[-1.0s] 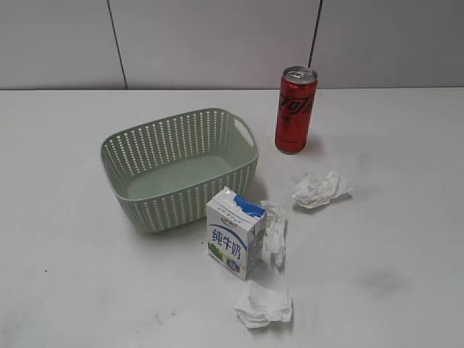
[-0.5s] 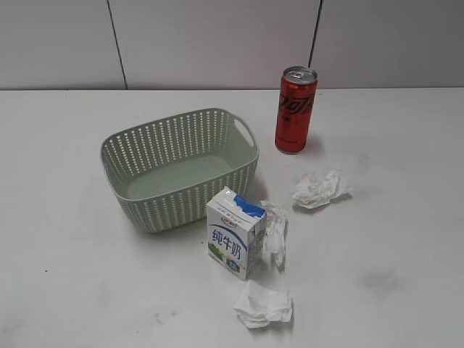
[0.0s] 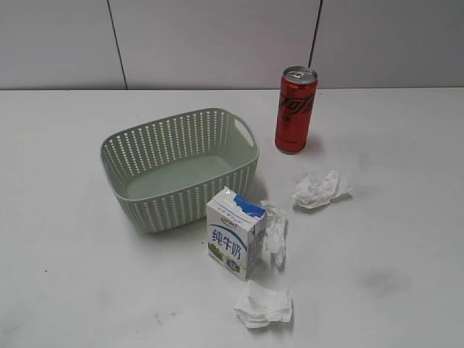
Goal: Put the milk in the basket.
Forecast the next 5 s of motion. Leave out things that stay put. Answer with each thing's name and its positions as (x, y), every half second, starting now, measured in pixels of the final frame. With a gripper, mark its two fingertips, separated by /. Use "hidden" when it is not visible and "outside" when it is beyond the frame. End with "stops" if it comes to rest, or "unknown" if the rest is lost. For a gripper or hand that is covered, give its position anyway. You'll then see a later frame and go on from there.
white and blue milk carton: (236, 233) (236, 233) (236, 233) (236, 233) (236, 233) (236, 233) (235, 229) (234, 219) (227, 119) (227, 119) (215, 145)
robot's right gripper: outside outside (441, 144)/outside (275, 159)/(313, 119) (226, 213)/(258, 174) (219, 239)/(248, 202) (224, 247)/(240, 227) (228, 235)/(245, 216) (213, 110)/(233, 91) (217, 117)/(235, 101) (201, 167)/(216, 153)

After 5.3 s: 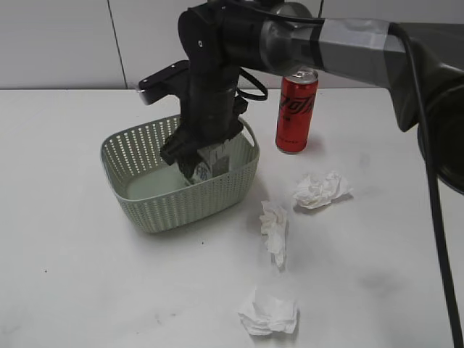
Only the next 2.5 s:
robot's right gripper: (190, 173)/(215, 151) (204, 65)/(245, 41) (409, 63)/(463, 38) outside outside outside

